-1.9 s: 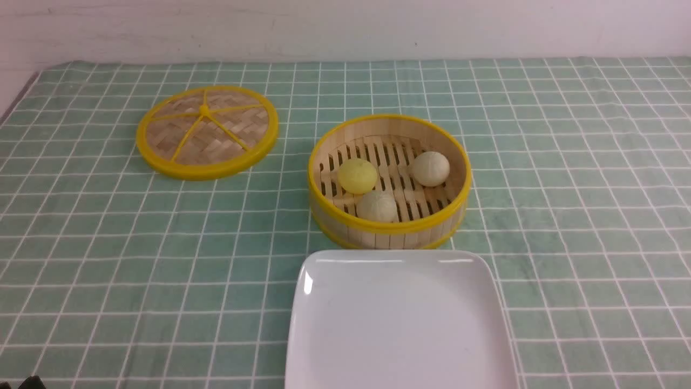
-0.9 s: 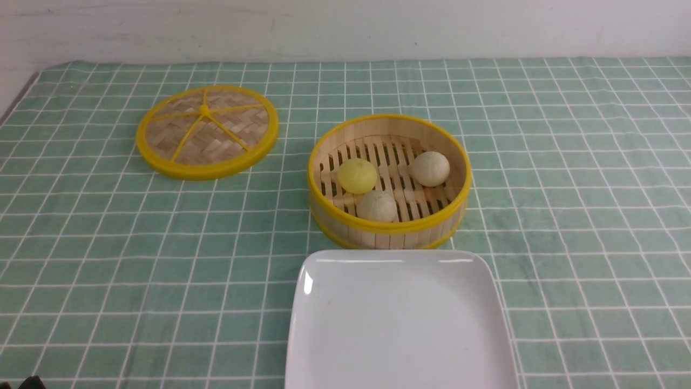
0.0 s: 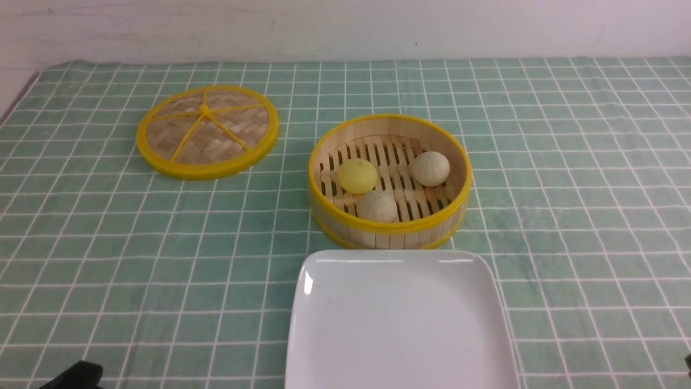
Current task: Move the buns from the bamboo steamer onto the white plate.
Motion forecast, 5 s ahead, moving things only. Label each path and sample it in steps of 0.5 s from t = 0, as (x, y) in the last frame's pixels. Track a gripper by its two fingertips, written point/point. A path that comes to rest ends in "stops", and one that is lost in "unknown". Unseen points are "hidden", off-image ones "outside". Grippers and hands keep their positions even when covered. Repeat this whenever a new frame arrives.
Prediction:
white bun: (431, 169) (431, 169) (431, 169) (431, 169) (443, 160) (501, 118) (509, 162) (461, 277) (443, 305) (435, 317) (435, 317)
robot's left gripper: outside/(88, 370) (77, 343)/(77, 343) outside outside outside outside outside (143, 386)/(152, 382) (142, 384)/(151, 380) (139, 374)/(149, 369) (157, 244)/(157, 244)
robot's right gripper: outside outside (515, 326)/(517, 326) (425, 166)/(440, 165) (423, 158)/(446, 149) (455, 144)/(458, 143) (542, 155)/(545, 155) (448, 270)/(450, 269) (429, 302)/(439, 299) (521, 246)/(551, 231) outside

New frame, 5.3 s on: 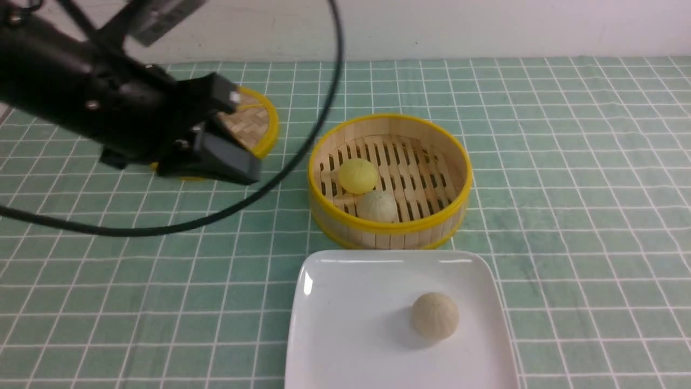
white bun: (377, 209) (377, 209) (377, 209) (355, 232) (357, 274) (373, 306) stops
yellow bun: (357, 176) (357, 176) (357, 176) (357, 176) (357, 176) (357, 176) (357, 176) (357, 177) (356, 177) (314, 169) (341, 288)
robot's left gripper: (257, 172)/(257, 172) (382, 190)/(403, 190) (367, 194)/(384, 197) (352, 88)/(354, 88) (369, 284)/(373, 284) (365, 272)/(402, 279) (372, 161)/(375, 161) (354, 158)/(368, 156) (357, 172)/(363, 171) (333, 75)/(335, 75) (333, 304)/(335, 304)

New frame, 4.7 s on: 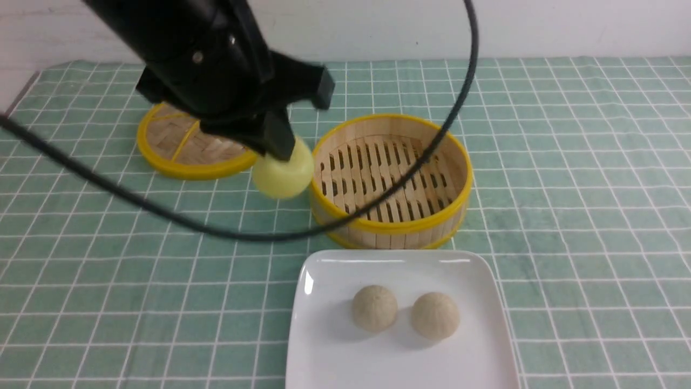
yellow bun: (283, 169) (379, 367) (379, 373) (380, 378) stops
robot's left gripper: (286, 145)/(288, 145) (378, 344)/(382, 346) (374, 332)/(413, 342) (371, 289)/(405, 300) (374, 293)/(397, 302) (385, 274)/(406, 282) (360, 238)/(360, 238) (195, 200)/(195, 200) (180, 291)/(180, 291) (200, 250)/(201, 251) (81, 222)/(83, 223)

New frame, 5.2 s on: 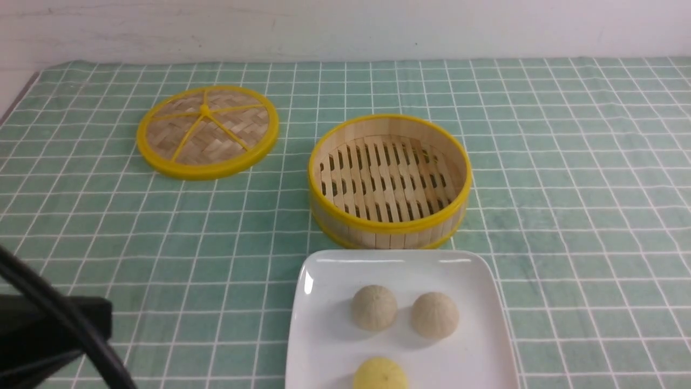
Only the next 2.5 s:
robot's left gripper: (92, 304)/(93, 304) (191, 308)/(192, 308) (175, 316)/(177, 317) (16, 359)/(20, 359) outside outside

